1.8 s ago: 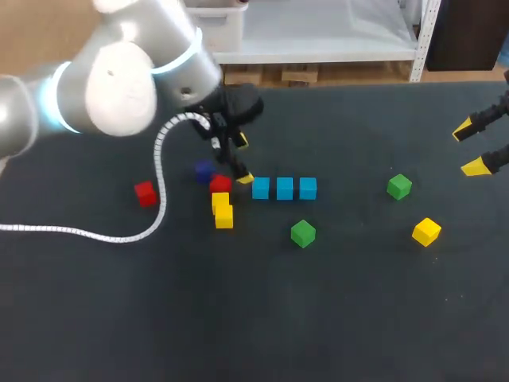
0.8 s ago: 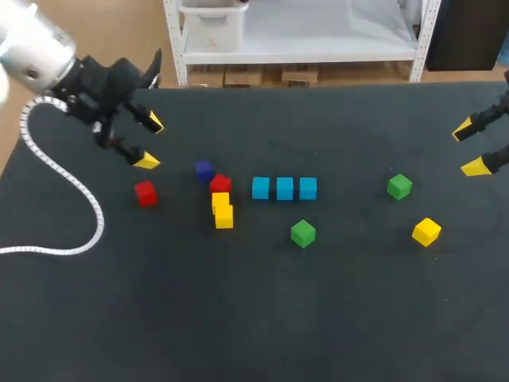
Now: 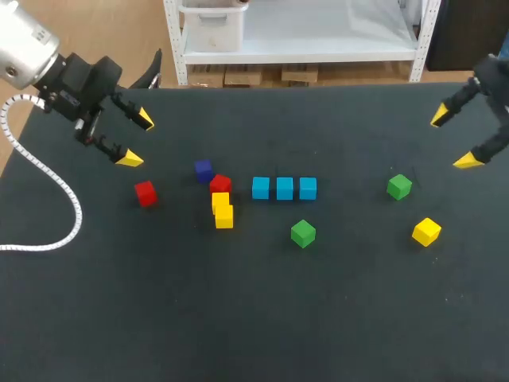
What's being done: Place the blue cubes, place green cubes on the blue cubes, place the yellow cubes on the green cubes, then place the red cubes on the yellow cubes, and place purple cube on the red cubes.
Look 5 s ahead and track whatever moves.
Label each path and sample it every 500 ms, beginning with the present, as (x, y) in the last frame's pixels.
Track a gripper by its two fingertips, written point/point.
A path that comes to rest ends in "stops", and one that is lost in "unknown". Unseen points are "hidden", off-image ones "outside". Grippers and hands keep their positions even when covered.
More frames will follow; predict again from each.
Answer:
green cube: (399, 187) (399, 187) (399, 187) (399, 186) (399, 185) (392, 182) (357, 171) (326, 167) (300, 169) (297, 174) (297, 176)
robot's right gripper: (456, 164)/(435, 126) (449, 180)/(412, 146) (424, 190)/(391, 157) (417, 193)/(385, 163) (409, 194)/(386, 173) (405, 182)/(394, 172) (365, 176)/(361, 165) (324, 175)/(324, 163) (301, 174)/(301, 163) (301, 179)/(301, 168) (300, 183)/(301, 172)

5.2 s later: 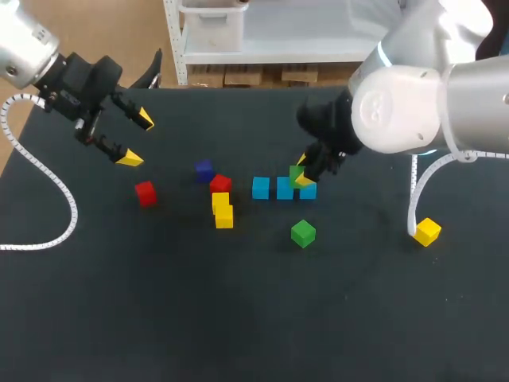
robot's left gripper: (150, 127)/(140, 161) (150, 127)/(140, 161) (150, 127)/(140, 161) (150, 127)/(140, 161) (150, 127)/(140, 161) (158, 128)/(146, 162) (218, 160)/(194, 197) (283, 185)/(248, 218) (308, 212)/(276, 241) (309, 217)/(279, 244) (308, 218)/(287, 237)
robot's right gripper: (300, 182)/(301, 171) (299, 182)/(300, 169) (298, 185)/(299, 161) (355, 167)/(349, 135) (428, 150)/(420, 119) (446, 144)/(432, 113) stops

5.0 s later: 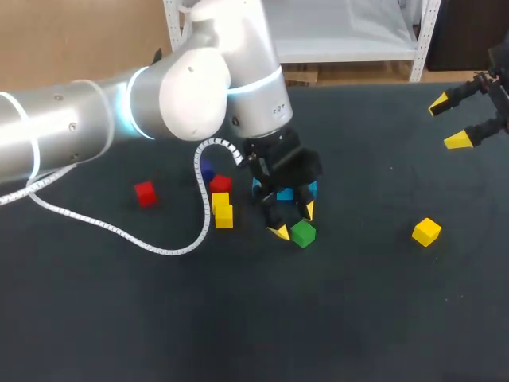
green cube: (303, 234) (304, 230) (290, 219) (271, 199) (271, 188) (272, 177) stops
robot's left gripper: (308, 218)/(287, 237) (309, 221)/(295, 234) (299, 207)/(291, 216) (262, 183)/(257, 194) (255, 169)/(254, 181) (264, 167)/(263, 179) (269, 164)/(268, 176) stops

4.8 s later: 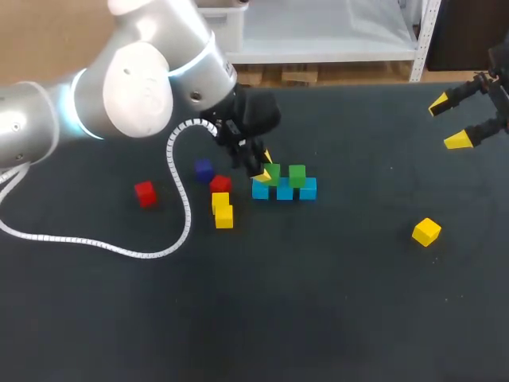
robot's left gripper: (268, 167)/(266, 178) (268, 168)/(266, 179) (267, 169)/(266, 180) (268, 164)/(265, 185) (269, 163)/(266, 184) (270, 169)/(268, 180) (271, 165)/(267, 188) (259, 152)/(256, 184) (233, 156)/(229, 189) (201, 180)/(198, 209) (200, 190)/(196, 215)

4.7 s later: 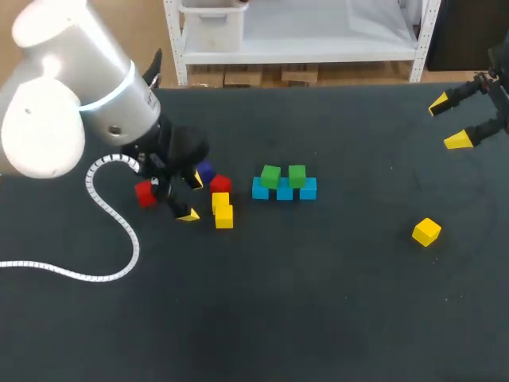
yellow cube: (221, 204) (221, 203) (221, 203) (222, 196) (224, 178) (231, 161) (262, 157) (280, 161) (283, 164) stops
robot's left gripper: (198, 188)/(195, 217) (203, 190)/(199, 214) (213, 192)/(211, 210) (220, 195)/(219, 207) (215, 184)/(214, 196) (227, 153)/(226, 166) (261, 148)/(259, 160) (281, 153)/(279, 166) (282, 158)/(281, 171) stops

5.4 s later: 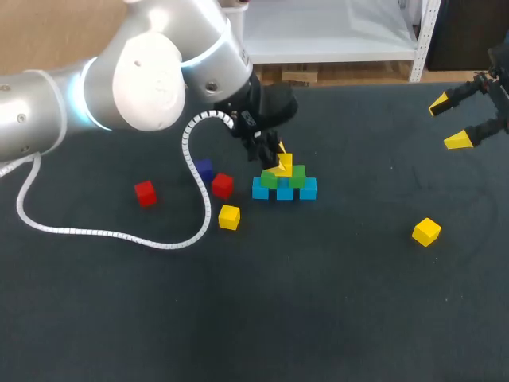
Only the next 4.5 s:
yellow cube: (229, 217) (229, 217) (229, 217) (229, 217) (229, 217) (229, 217) (229, 217) (229, 216) (227, 188) (233, 166)
robot's left gripper: (281, 158)/(281, 169) (281, 158)/(280, 169) (280, 157)/(279, 170) (281, 140)/(277, 171) (234, 139)/(227, 176) (224, 186)/(213, 224) (228, 200)/(218, 236) (227, 209)/(223, 222) (225, 182)/(223, 195) (231, 159)/(227, 172)

